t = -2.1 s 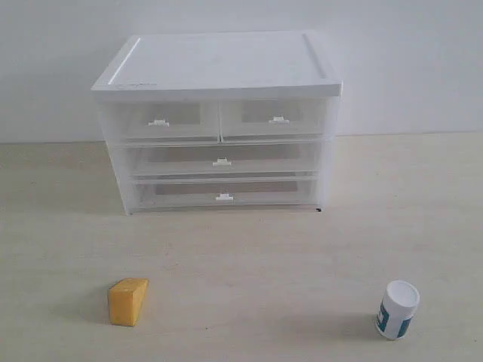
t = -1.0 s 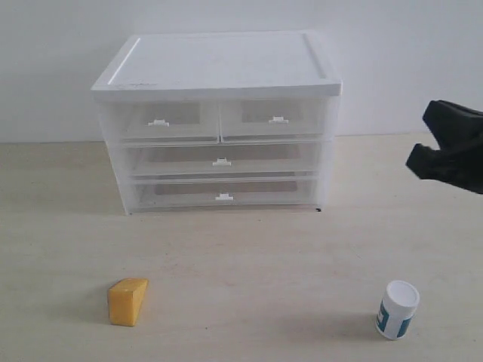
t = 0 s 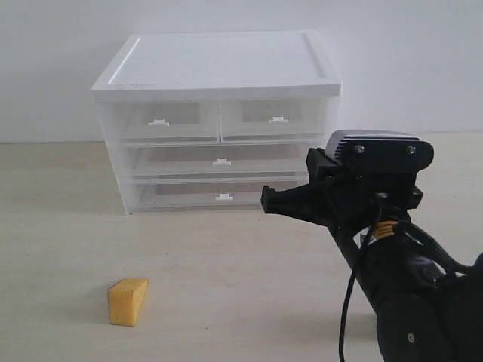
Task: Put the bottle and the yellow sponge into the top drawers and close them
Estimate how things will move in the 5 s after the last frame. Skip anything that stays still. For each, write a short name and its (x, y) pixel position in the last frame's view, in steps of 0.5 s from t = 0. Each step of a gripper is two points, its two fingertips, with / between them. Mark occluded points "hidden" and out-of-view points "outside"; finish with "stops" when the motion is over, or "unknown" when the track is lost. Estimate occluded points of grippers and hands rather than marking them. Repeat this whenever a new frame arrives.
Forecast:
small clear plastic drawer: (272, 113) (272, 113) (272, 113) (272, 113) (272, 113) (272, 113) (275, 116) (282, 129) (288, 148) (290, 159) (291, 162)
robot's right gripper: (313, 154)/(313, 154) (261, 145)/(296, 141) (258, 134)/(298, 131) (252, 136)/(289, 133) (266, 120)/(302, 119) (271, 121)/(291, 121) (270, 127)/(290, 125) (283, 145)/(304, 143) (284, 177)/(307, 175) (285, 204)/(309, 201) (255, 225)/(319, 214)

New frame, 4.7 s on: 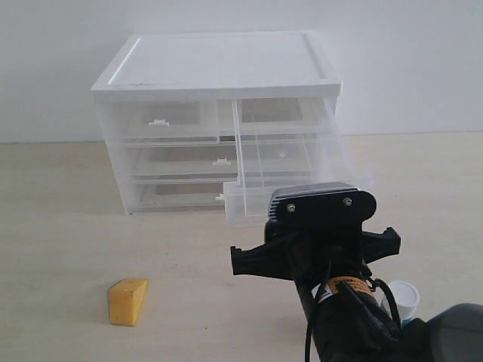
white bottle with teal label: (398, 310) (398, 310) (398, 310) hidden (398, 310) (398, 310) (398, 310) (398, 310) (401, 309) (408, 314) (419, 301)
robot's right gripper: (276, 207)/(314, 203) (256, 235)/(320, 223) (263, 308)/(283, 294) (237, 303)/(237, 302) outside (443, 326)/(443, 326) (388, 286)/(439, 261) (375, 311)/(418, 293) (375, 316)/(415, 298) (387, 320)/(409, 309) (403, 311)/(426, 297)

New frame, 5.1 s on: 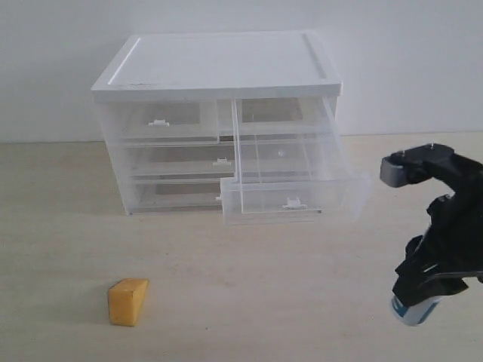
white bottle with teal label: (422, 298) (342, 192) (291, 139) (291, 156) (292, 174) (293, 188) (293, 188) (293, 188) (293, 188) (292, 188) hidden
robot's right gripper: (398, 300)/(420, 287) (318, 184)/(340, 181) (274, 132)/(291, 127) (259, 164)/(263, 142) (262, 164)/(272, 124) (271, 95)/(298, 72) (347, 125)/(347, 125) (352, 202)/(352, 202) (306, 236)/(306, 236) (291, 194)/(291, 194) (274, 173)/(275, 173)

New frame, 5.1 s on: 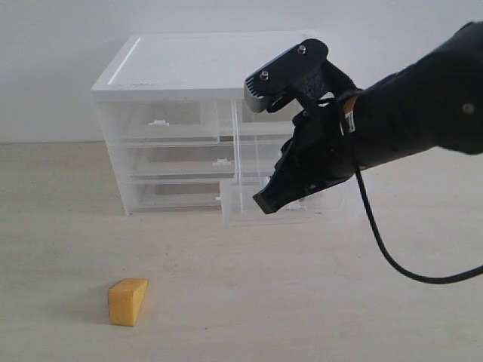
white bottle with teal label: hidden (292, 189) (288, 185) hidden hidden (292, 112) stops
small clear plastic drawer: (288, 161) (288, 161) (285, 158) (277, 134) (276, 132) (273, 117) (272, 113) stops
robot's right gripper: (281, 170)/(281, 170) (286, 222)/(286, 221) (291, 203)/(291, 203) (287, 142)/(287, 142) (307, 159)/(307, 159) (280, 126)/(280, 126) (309, 137)/(309, 137) (471, 135)/(471, 135) outside outside outside

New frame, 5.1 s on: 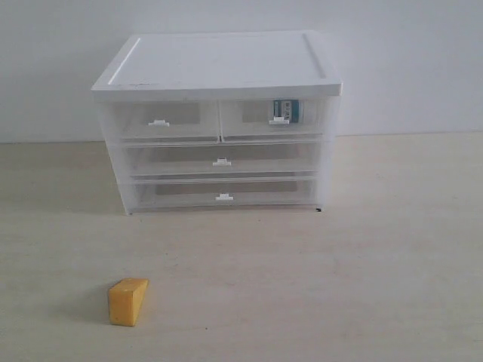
robot's left gripper: outside outside outside outside outside outside outside (85, 127)/(89, 127) (140, 161)/(164, 165) (135, 133)/(191, 140) (120, 117)/(174, 119)

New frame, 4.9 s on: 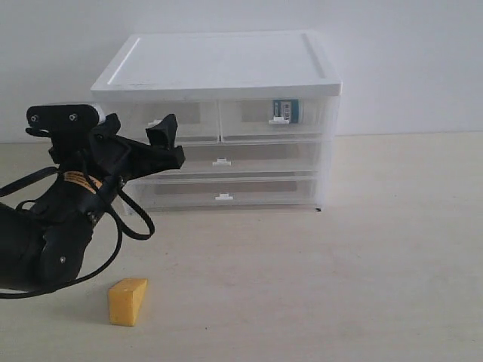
small clear plastic drawer: (164, 117) (164, 117) (164, 117) (159, 124) (155, 132) (150, 144) (147, 151) stops
robot's left gripper: (116, 117)/(171, 119) (131, 125)/(176, 126) (137, 119)/(179, 121) (148, 119)/(169, 119) (142, 147)/(165, 149) (136, 176)/(161, 178) (120, 178)/(188, 186) (104, 220)/(172, 227) (122, 267)/(175, 298) (81, 292)/(139, 318) (108, 282)/(157, 302)

